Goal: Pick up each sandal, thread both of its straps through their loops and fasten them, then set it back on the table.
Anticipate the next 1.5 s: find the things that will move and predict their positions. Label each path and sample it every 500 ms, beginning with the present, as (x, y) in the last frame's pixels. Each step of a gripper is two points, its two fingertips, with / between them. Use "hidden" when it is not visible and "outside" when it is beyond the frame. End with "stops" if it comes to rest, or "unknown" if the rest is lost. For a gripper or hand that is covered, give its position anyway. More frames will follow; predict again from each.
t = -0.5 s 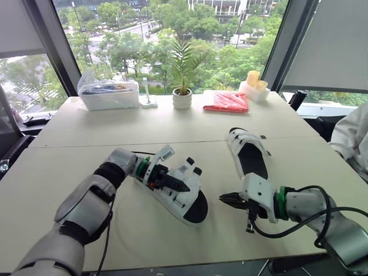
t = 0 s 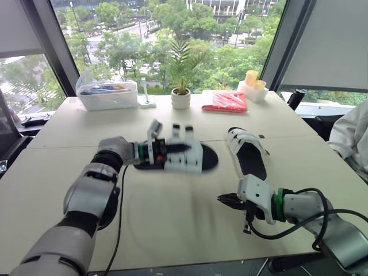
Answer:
white strap sandal: (178, 156) (167, 148) (159, 150) (155, 152)
left gripper: (191, 147)/(189, 150) (170, 128)/(168, 134) (169, 127)/(162, 134) (171, 129)/(161, 137)
right gripper: (217, 197)/(217, 200) (211, 194)/(211, 197) (207, 194)/(207, 197) (205, 195)/(205, 197)

